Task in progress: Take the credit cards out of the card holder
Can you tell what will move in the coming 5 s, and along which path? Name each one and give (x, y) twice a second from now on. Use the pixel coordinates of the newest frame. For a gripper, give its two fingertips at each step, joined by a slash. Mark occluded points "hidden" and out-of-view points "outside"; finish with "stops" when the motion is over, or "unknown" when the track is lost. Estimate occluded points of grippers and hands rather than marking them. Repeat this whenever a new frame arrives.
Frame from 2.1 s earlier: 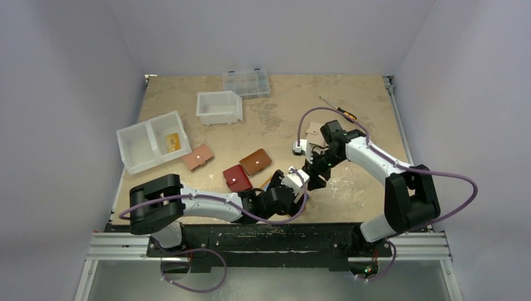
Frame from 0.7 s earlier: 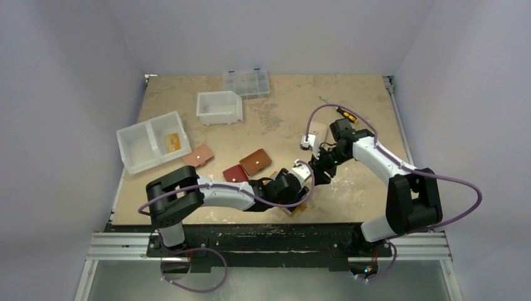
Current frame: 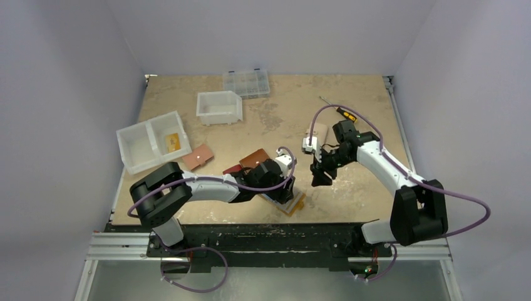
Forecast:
robot's left gripper: (283, 189)/(292, 196) (283, 191)/(289, 195) (282, 191)/(286, 194) (283, 191)/(287, 194) (283, 191)/(287, 194) (282, 191)/(286, 194) (281, 191)/(286, 194) (264, 177)/(275, 184) (262, 187)/(274, 202) (264, 190)/(275, 210) (271, 190)/(281, 207)
robot's right gripper: (312, 185)/(313, 174) (305, 191)/(303, 177) (297, 192)/(293, 180) (293, 190)/(290, 182) (293, 193)/(289, 183) (294, 195)/(289, 184) (290, 191)/(290, 190) stops

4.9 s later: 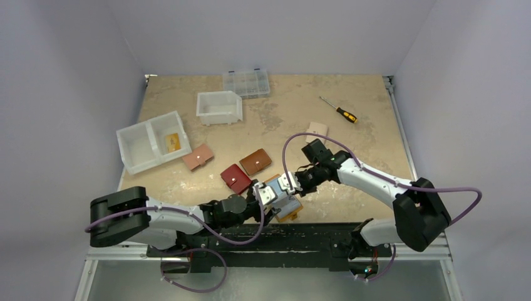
orange card holder with blue sleeves: (280, 197) (281, 197) (284, 198) (284, 198) (281, 194) (282, 186) (281, 183) (280, 186) (280, 187) (280, 186) (281, 181)
robot's left gripper: (270, 191)/(281, 208) (276, 194)/(278, 197) (273, 189)/(279, 196) (284, 192)/(287, 196) (278, 185)/(279, 185) (284, 179)/(284, 179) (281, 177)/(282, 177) (274, 182)/(279, 182) (271, 181)/(275, 181) (275, 182)/(276, 182) (279, 175)/(280, 175)
robot's right gripper: (292, 193)/(292, 193) (293, 194)/(291, 190) (296, 191)/(293, 181) (299, 186)/(297, 174) (298, 180)/(297, 167) (292, 185)/(292, 173) (288, 180)/(290, 171) (287, 180)/(289, 173) stops

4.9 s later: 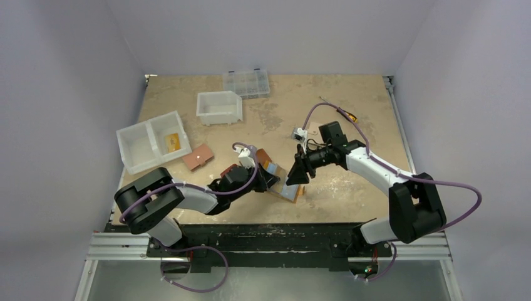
orange card holder with blue sleeves: (281, 182) (281, 170) (285, 165) (286, 162) (285, 159) (286, 158) (291, 157) (295, 158) (293, 159) (288, 160) (277, 178)
gold credit card: (279, 180) (281, 170) (287, 165) (288, 163) (289, 162) (291, 160) (294, 160) stops
robot's left gripper: (278, 177)/(279, 177) (280, 167)/(281, 167) (285, 164)/(286, 164) (287, 162)/(287, 162) (288, 160)/(289, 160) (291, 158)/(291, 158) (295, 158)/(295, 158) (292, 158)/(294, 159) (289, 157)/(291, 158) (283, 160)/(284, 160) (272, 170)/(273, 170)
robot's right gripper: (286, 182)/(288, 176) (288, 179)/(290, 173) (293, 172)/(294, 166) (295, 168)/(295, 163) (296, 167)/(296, 162) (297, 167)/(297, 163) (298, 164)/(298, 163) stops

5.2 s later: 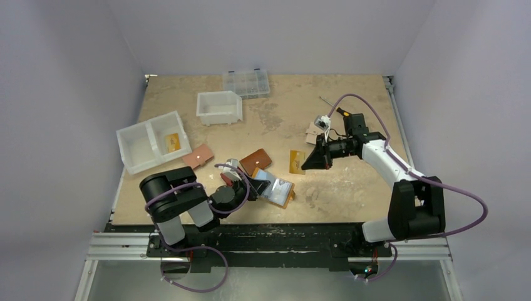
orange card holder with blue sleeves: (272, 187) (276, 184) (284, 184) stops
robot's left gripper: (269, 180)/(270, 180) (272, 179)/(272, 179) (285, 172)/(286, 172) (286, 177)/(286, 176) (271, 180)/(275, 178) (258, 173)/(276, 173) (262, 176)/(277, 186) (282, 170)/(295, 180) (289, 169)/(298, 176) (298, 172)/(299, 173) (299, 173)/(299, 173)

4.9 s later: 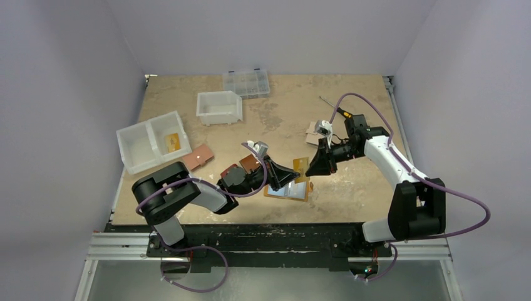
gold credit card: (301, 169) (291, 169) (263, 153) (218, 135) (183, 119) (171, 131) (172, 138) (174, 142) (174, 142) hidden hidden
robot's left gripper: (299, 172)/(299, 173) (288, 172)/(289, 172) (261, 157)/(262, 158) (216, 140)/(217, 140) (182, 123)/(183, 122) (172, 134)/(173, 134) (173, 141)/(174, 140) (158, 133)/(164, 129) (175, 138)/(191, 129) (236, 165)/(249, 167) (266, 184)/(280, 186)
robot's right gripper: (305, 173)/(305, 171) (305, 176)/(306, 168) (305, 176)/(306, 167) (306, 175)/(306, 166) (307, 175)/(307, 164) (307, 174)/(308, 164) (307, 174)/(308, 164) (307, 174)/(308, 164) (310, 176)/(312, 165) (313, 185)/(314, 171) (310, 182)/(311, 177)

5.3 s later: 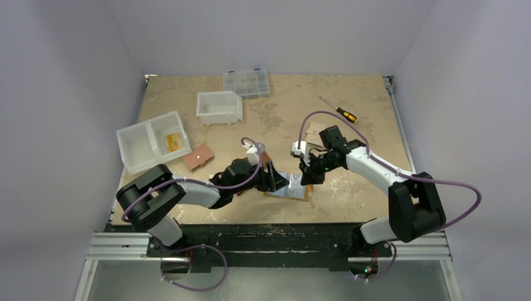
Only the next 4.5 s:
robot's left gripper: (278, 180)/(288, 181) (284, 180)/(291, 181) (285, 180)/(293, 181) (286, 181)/(294, 182) (288, 182)/(293, 183) (290, 182)/(290, 182) (288, 183)/(288, 183) (283, 186)/(284, 186) stops

